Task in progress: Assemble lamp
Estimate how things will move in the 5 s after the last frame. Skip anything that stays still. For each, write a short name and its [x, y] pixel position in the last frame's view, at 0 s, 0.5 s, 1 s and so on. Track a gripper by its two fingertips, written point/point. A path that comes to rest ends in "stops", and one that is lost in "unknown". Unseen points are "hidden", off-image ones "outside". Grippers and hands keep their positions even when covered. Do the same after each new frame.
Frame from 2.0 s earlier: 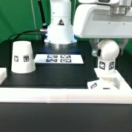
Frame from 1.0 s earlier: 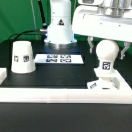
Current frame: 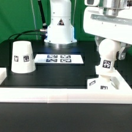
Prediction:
white lamp bulb: [108, 55] [107, 56] [106, 56] stops
gripper: [102, 53]/[118, 58] [101, 51]/[122, 56] [97, 49]/[122, 52] [97, 49]/[122, 52] [85, 47]/[109, 47] [52, 44]/[76, 45] [42, 47]/[64, 49] [42, 47]/[64, 49] [33, 42]/[53, 43] [23, 41]/[42, 42] [21, 45]/[41, 46]

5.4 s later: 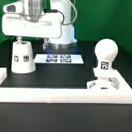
white lamp shade: [23, 58] [26, 56] [29, 54] [33, 52] [45, 48] [54, 41] [62, 33] [72, 23] [77, 20] [93, 15] [103, 23]
gripper: [24, 48]/[41, 50] [31, 49]/[34, 49] [32, 49]/[33, 49] [43, 45]/[44, 45] [59, 37]/[60, 37] [60, 39]/[61, 39] [72, 27]/[73, 27] [86, 11]/[87, 11] [87, 11]/[88, 11] [106, 2]/[108, 2] [117, 9]/[119, 9]

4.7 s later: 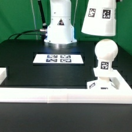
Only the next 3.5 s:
white lamp base: [103, 84] [102, 84] [102, 83] [103, 83] [98, 83] [94, 82] stops
white lamp shade: [100, 13] [104, 29] [107, 45] [108, 50] [101, 53] [96, 56] [95, 57] [95, 57]
gripper: [113, 2]/[115, 2] [118, 16]/[120, 16] [121, 34]/[123, 34] [122, 42]/[123, 42] [119, 41]/[125, 41] [108, 40]/outside [104, 29]/outside [104, 30]/[131, 30]

